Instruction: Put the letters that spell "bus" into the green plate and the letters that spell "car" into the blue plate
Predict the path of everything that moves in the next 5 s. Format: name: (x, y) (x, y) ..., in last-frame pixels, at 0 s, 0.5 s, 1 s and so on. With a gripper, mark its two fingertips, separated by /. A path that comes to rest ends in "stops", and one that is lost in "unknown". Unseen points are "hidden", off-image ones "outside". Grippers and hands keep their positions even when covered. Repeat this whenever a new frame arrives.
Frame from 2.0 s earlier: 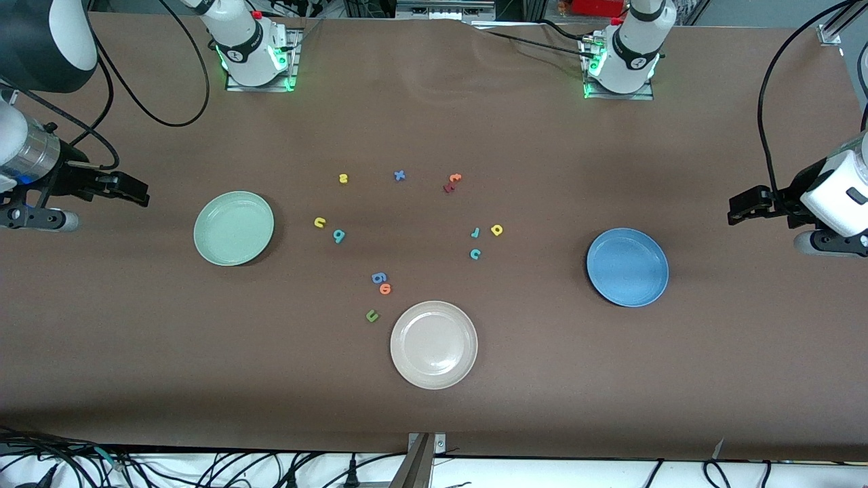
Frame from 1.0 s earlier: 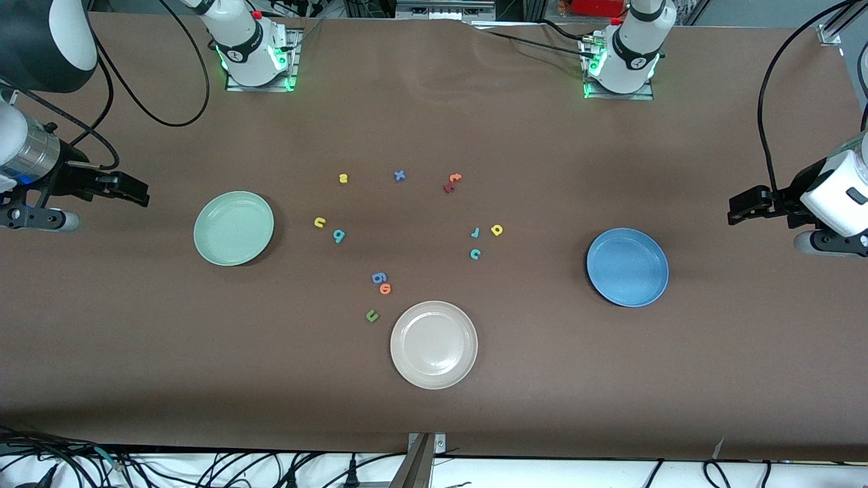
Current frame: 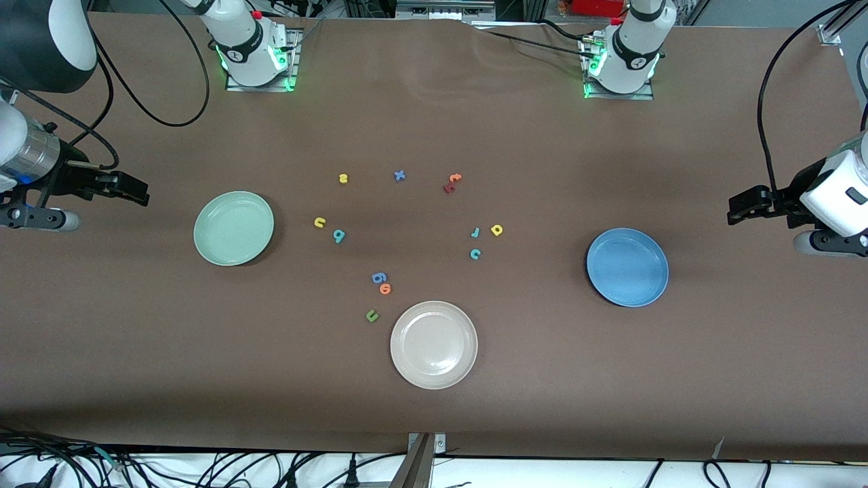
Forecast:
robot's left gripper: (731, 219)/(786, 222) (728, 219)/(783, 222) (699, 223)/(750, 228) (621, 244)/(666, 248) (570, 261)/(612, 264) (540, 251)/(578, 249) (509, 237)/(544, 231) (494, 235)/(527, 226) (492, 239)/(523, 228) (486, 235)/(517, 225) (488, 235)/(514, 227)
robot's right gripper: (96, 196)/(146, 201) (108, 193)/(157, 199) (160, 193)/(207, 203) (217, 216)/(259, 228) (261, 222)/(297, 232) (284, 230)/(317, 238) (294, 226)/(327, 233) (299, 221)/(330, 227) (304, 221)/(326, 226) stops

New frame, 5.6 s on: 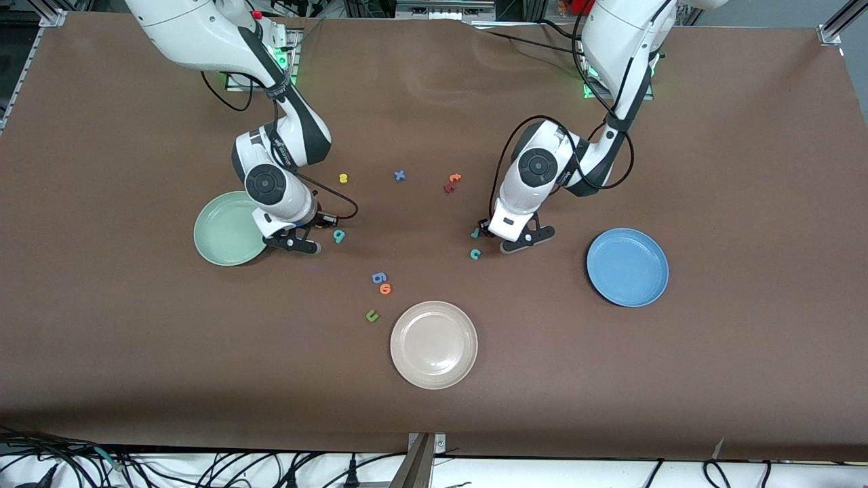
robot's left gripper: (490, 234)/(505, 228) (491, 233)/(503, 229) (491, 232)/(501, 229) (506, 241)/(517, 238) (573, 262)/(585, 262) (612, 266)/(623, 266) (615, 266)/(634, 268) (604, 266)/(642, 269) (548, 254)/(585, 251) (511, 249)/(547, 244) (486, 252)/(521, 246)
robot's right gripper: (315, 222)/(326, 224) (312, 219)/(322, 221) (260, 212)/(271, 215) (214, 218)/(224, 220) (207, 226)/(218, 227) (200, 226)/(229, 228) (246, 223)/(280, 232) (292, 224)/(322, 241) (319, 227)/(345, 249) (330, 226)/(352, 245) (331, 226)/(351, 244)

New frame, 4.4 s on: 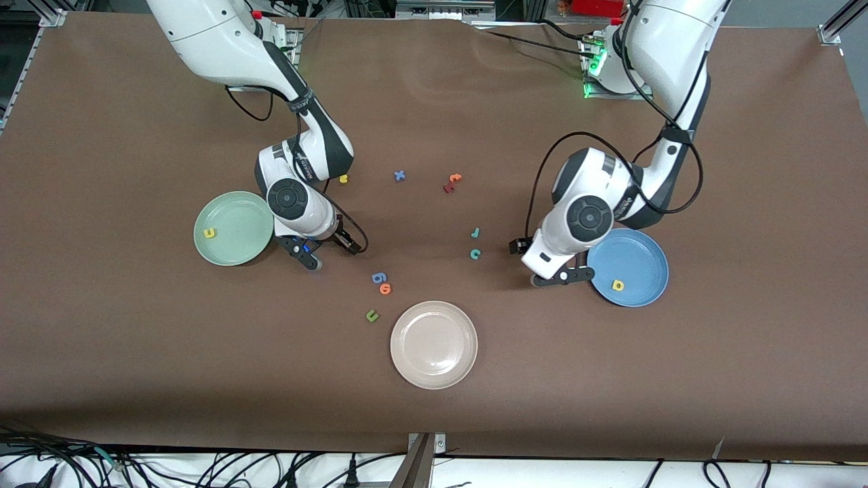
robot's left gripper: (520, 249)/(556, 245) (487, 248)/(522, 243) (484, 257)/(519, 251) (470, 255)/(505, 249) (467, 255)/(500, 249) (465, 255)/(498, 249) (465, 254)/(493, 248) (468, 253)/(484, 250) stops
robot's right gripper: (328, 225)/(353, 246) (331, 227)/(352, 245) (334, 228)/(347, 239) (334, 229)/(345, 239) (336, 231)/(343, 237) (318, 221)/(326, 228) (247, 215)/(257, 219) (228, 221)/(238, 224) (223, 219)/(247, 227) (248, 200)/(281, 216) (313, 185)/(346, 196)

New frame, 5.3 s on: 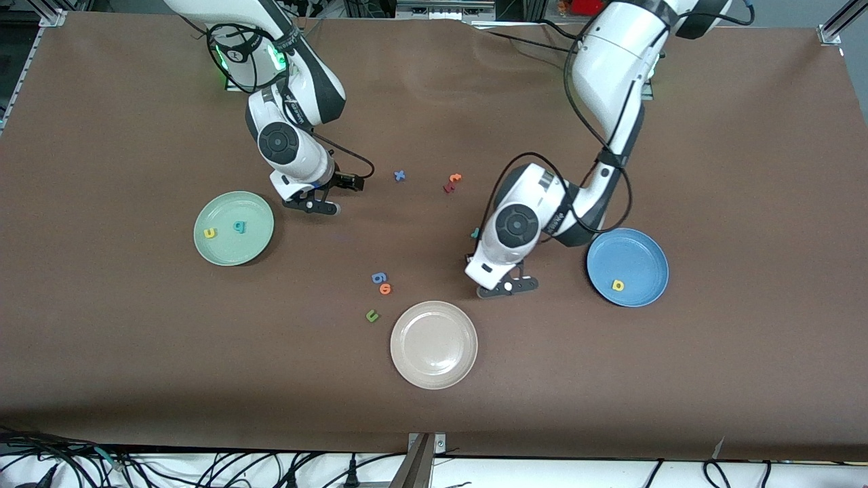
robot's left gripper: (486, 264)/(496, 263) (541, 277)/(552, 278) (594, 284)/(605, 286) (618, 280)/(629, 282) (624, 279)/(636, 282) (609, 276)/(645, 284) (554, 267)/(593, 271) (526, 262)/(563, 261) (490, 243)/(525, 239) (478, 239)/(512, 233) (469, 237)/(502, 230)
robot's right gripper: (323, 182)/(355, 187) (329, 178)/(361, 178) (330, 177)/(357, 177) (335, 181)/(361, 180) (341, 182)/(356, 181) (340, 181)/(356, 180) (339, 177)/(352, 177) (339, 178)/(352, 178) (340, 180)/(353, 180) (342, 181)/(350, 180) (331, 185)/(339, 185)

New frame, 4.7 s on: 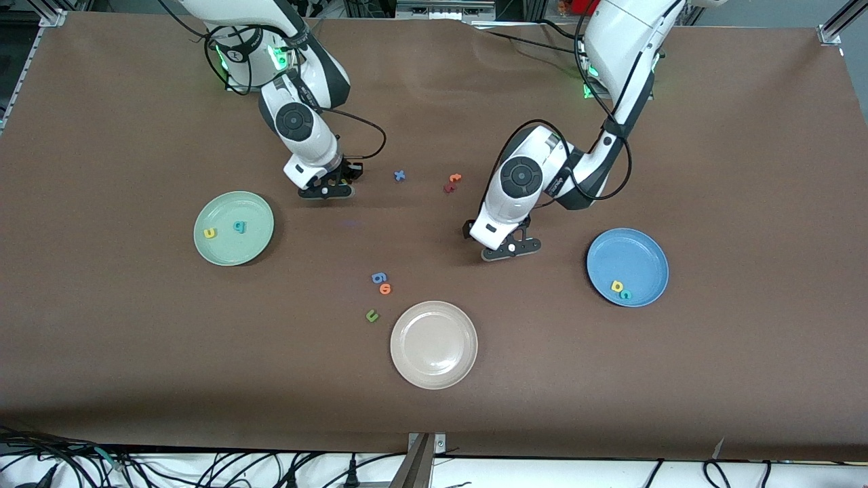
yellow letter s: (343, 178) hidden hidden hidden hidden (247, 210) stops
robot's left gripper: (474, 236)/(508, 230) (465, 235)/(498, 228) (467, 236)/(496, 229) (468, 235)/(488, 229) (470, 234)/(484, 230) (472, 234)/(482, 231) (473, 234)/(479, 232) (488, 240)/(494, 239) (551, 254)/(558, 254) (588, 256)/(596, 257) (621, 260)/(631, 262)
robot's right gripper: (342, 181)/(349, 181) (302, 184)/(310, 184) (244, 197)/(252, 197) (244, 209)/(253, 208) (213, 211)/(246, 209) (137, 191)/(180, 192) (86, 174)/(133, 178) (83, 172)/(132, 175) (82, 173)/(131, 176) (78, 176)/(128, 180) (81, 179)/(131, 181)

